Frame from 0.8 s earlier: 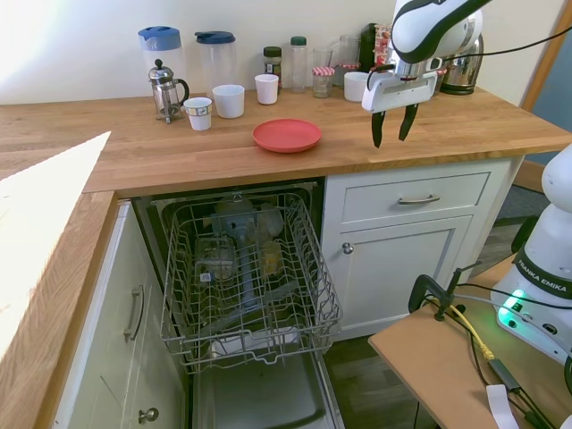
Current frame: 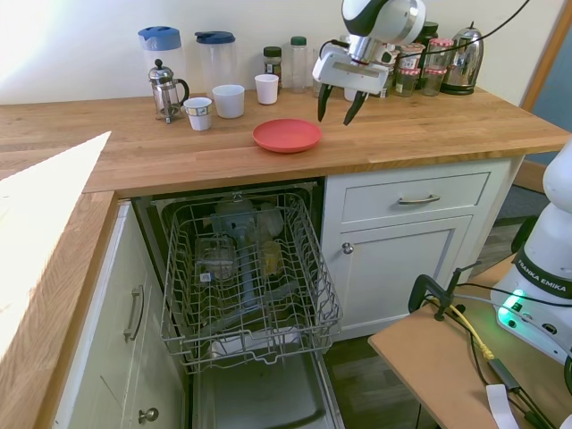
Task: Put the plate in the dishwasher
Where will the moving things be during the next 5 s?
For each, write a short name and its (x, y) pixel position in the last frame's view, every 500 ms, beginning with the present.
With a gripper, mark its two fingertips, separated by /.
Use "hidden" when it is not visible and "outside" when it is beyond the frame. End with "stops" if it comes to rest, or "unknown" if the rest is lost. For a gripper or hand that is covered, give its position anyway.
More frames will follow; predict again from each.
red plate: (287, 135) (287, 135) (287, 135) (283, 136) (278, 126) (250, 126) (229, 172) (224, 219) (229, 238) (231, 246) hidden
gripper: (348, 122)/(323, 118) (328, 133)/(304, 126) (322, 135)/(303, 129) (319, 136)/(307, 132) (310, 125)/(309, 124) (284, 103)/(284, 103) (263, 126)/(263, 126) (225, 192)/(225, 192) (229, 193)/(229, 193) (238, 240)/(238, 240) (222, 268)/(222, 268)

